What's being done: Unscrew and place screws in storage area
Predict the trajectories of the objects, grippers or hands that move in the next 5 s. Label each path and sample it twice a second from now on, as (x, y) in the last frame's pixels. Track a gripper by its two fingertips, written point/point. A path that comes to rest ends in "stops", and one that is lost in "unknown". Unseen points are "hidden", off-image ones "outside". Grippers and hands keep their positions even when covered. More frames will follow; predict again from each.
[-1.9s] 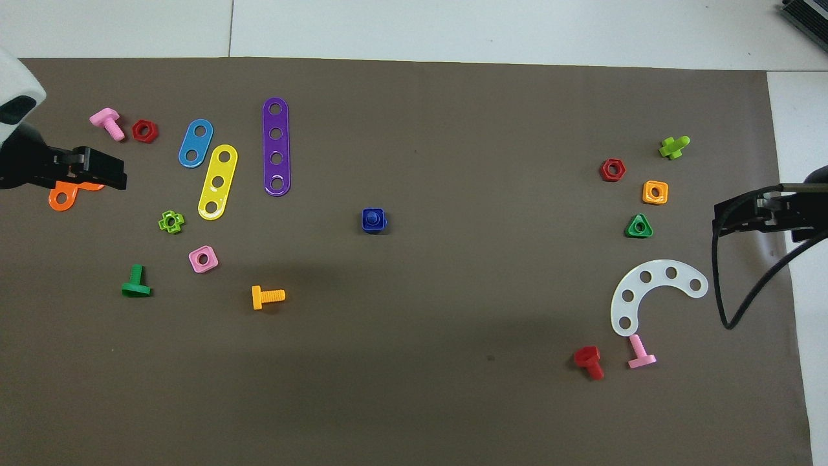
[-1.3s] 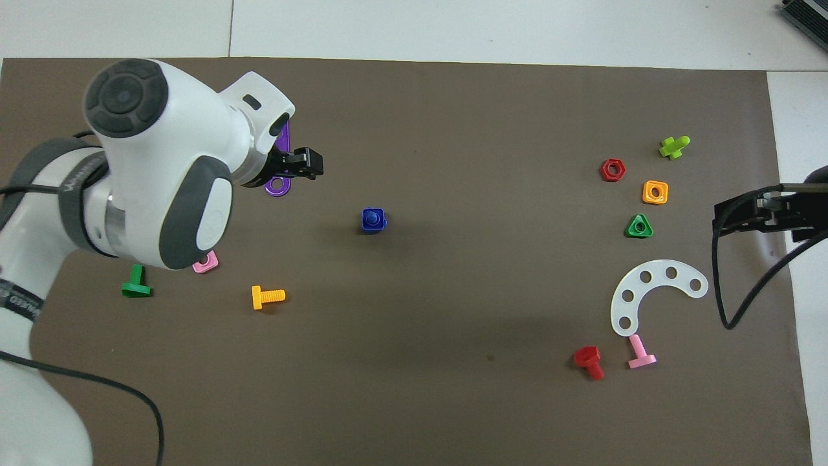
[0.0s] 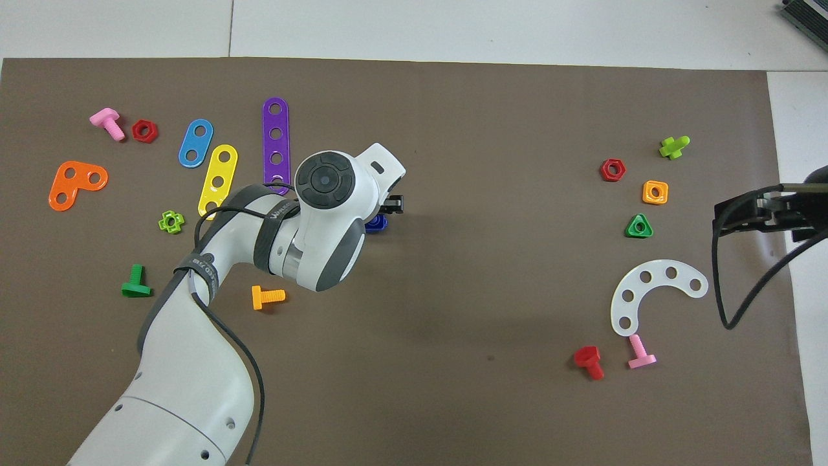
blue square nut: (374, 220) (374, 220) (374, 220) (374, 219) (370, 213) (329, 199) (271, 212) (279, 230) stops
robot's left gripper: (388, 206)/(352, 207) (387, 208)/(354, 208) (390, 215)/(357, 214) (386, 217)/(361, 217) (384, 211)/(362, 211) (338, 188)/(314, 189) (283, 212)/(261, 211) (298, 227)/(254, 222) (228, 190)/(178, 189) (122, 200)/(66, 197) (75, 218)/(5, 217)
robot's right gripper: (795, 232)/(720, 228) (795, 232)/(720, 228) (795, 232)/(720, 228) (795, 232)/(720, 228) (795, 232)/(720, 228) (795, 232)/(720, 228) (795, 232)/(720, 228) (795, 232)/(720, 228) (795, 232)/(720, 228) (795, 232)/(720, 228) (757, 223)/(684, 222)

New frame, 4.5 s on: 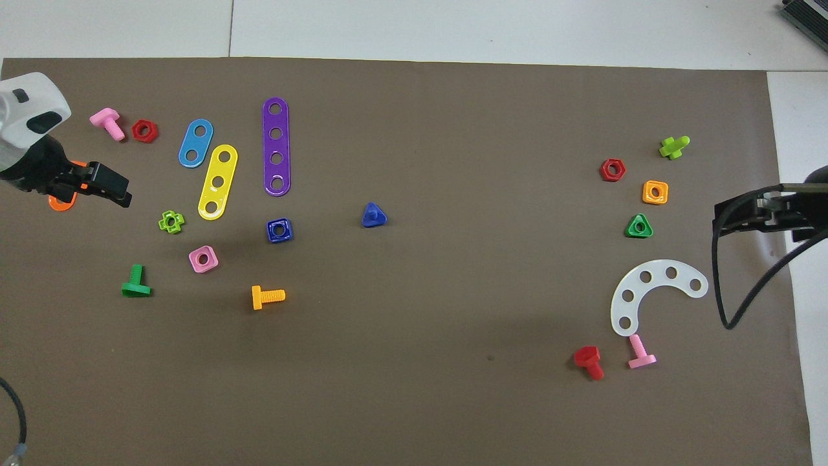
blue triangle-head screw: (374, 217) (374, 217) (374, 217) hidden hidden hidden hidden hidden hidden (585, 190) (596, 215)
robot's left gripper: (124, 199)/(69, 196) (77, 216)/(8, 215) (82, 217)/(11, 219) (82, 206)/(11, 208) (72, 207)/(1, 210) stops
robot's right gripper: (795, 232)/(720, 228) (768, 225)/(694, 224) (544, 207)/(484, 203) (409, 212)/(360, 207) (396, 202)/(361, 200) (385, 213)/(363, 212) (385, 215)/(365, 215) (381, 212)/(372, 212) (495, 154)/(485, 153) (604, 191)/(595, 191) (603, 214)/(594, 214)

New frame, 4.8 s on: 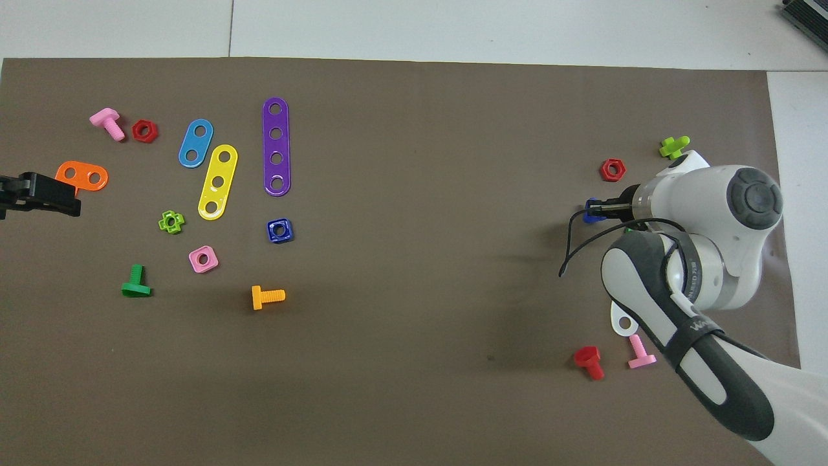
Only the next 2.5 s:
robot's right gripper: (605, 210)/(596, 210) (607, 219)/(597, 220) (655, 198)/(610, 197) (786, 206)/(723, 198) outside/(760, 227) outside/(755, 232)

